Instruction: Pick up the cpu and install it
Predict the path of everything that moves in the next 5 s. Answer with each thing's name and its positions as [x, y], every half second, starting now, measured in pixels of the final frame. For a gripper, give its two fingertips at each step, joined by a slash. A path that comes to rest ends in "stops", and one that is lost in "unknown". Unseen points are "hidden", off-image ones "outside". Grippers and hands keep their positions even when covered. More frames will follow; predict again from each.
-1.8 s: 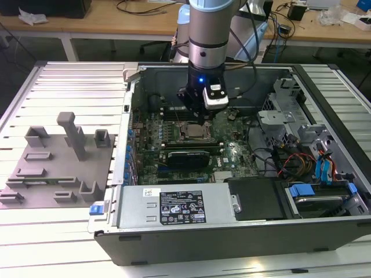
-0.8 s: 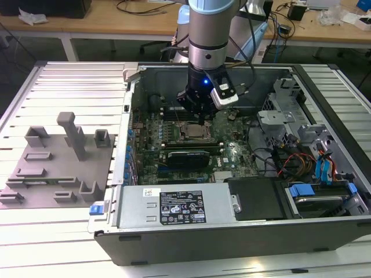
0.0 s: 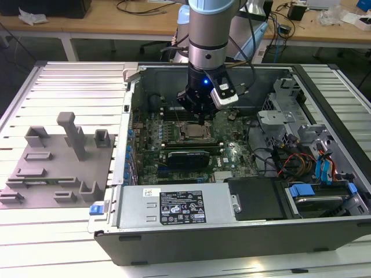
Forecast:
gripper: [201, 124]/[201, 124] [201, 125]/[201, 125] [200, 127]/[200, 127] [198, 128]/[198, 128] [194, 129]/[194, 129] [191, 129]/[191, 129] [188, 130]/[187, 130] [185, 131]/[184, 131] [182, 133]/[182, 133] stops

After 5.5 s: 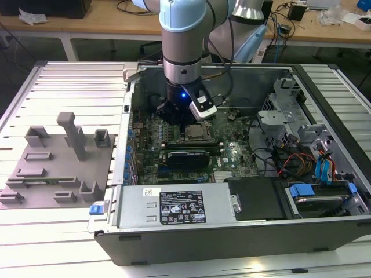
gripper: [183, 134]/[182, 134] [183, 134]/[182, 134] [183, 134]/[182, 134] [183, 133]/[183, 133] [183, 132]/[183, 132] [183, 130]/[183, 130] [183, 128]/[183, 128] [190, 128]/[190, 128] [197, 128]/[197, 128] [198, 125]/[198, 125] [198, 125]/[198, 125]

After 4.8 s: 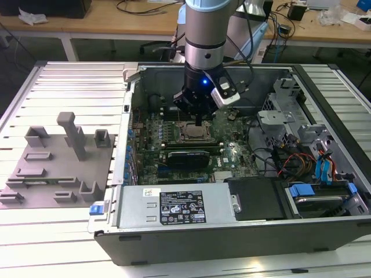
gripper: [198, 125]/[198, 125] [198, 125]/[198, 125] [198, 124]/[198, 124] [198, 124]/[198, 124] [198, 124]/[198, 124] [196, 124]/[196, 124] [193, 124]/[193, 124] [191, 124]/[191, 124] [188, 124]/[188, 124] [185, 124]/[184, 124] [181, 124]/[181, 124]

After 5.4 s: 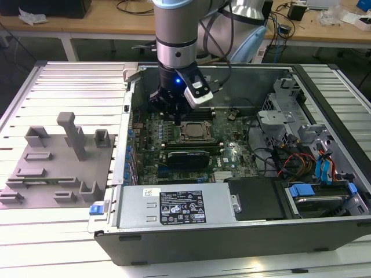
thin metal socket lever with hooked end: [179, 115] [179, 115] [179, 115] [179, 115] [179, 115] [179, 115] [179, 115] [179, 115] [180, 115] [183, 116] [186, 116]
gripper: [178, 124]/[178, 124] [175, 124]/[174, 124] [173, 121]/[172, 121] [172, 118]/[172, 119] [173, 116]/[172, 116] [173, 113]/[172, 113] [172, 112]/[172, 112] [172, 110]/[172, 110] [172, 106]/[172, 106] [175, 106]/[175, 106] [182, 107]/[182, 107]

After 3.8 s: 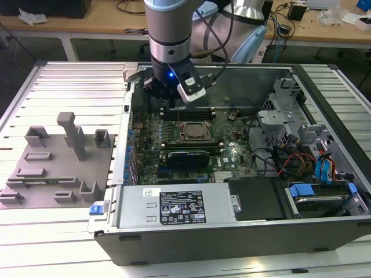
thin metal socket lever with hooked end: [179, 115] [182, 116] [185, 116] [188, 116] [191, 116] stops
gripper: [172, 107]/[172, 107] [173, 106]/[173, 106] [180, 106]/[179, 106] [185, 107]/[185, 107] [185, 107]/[185, 107] [187, 110]/[186, 110] [188, 112]/[188, 112] [189, 113]/[188, 113] stops

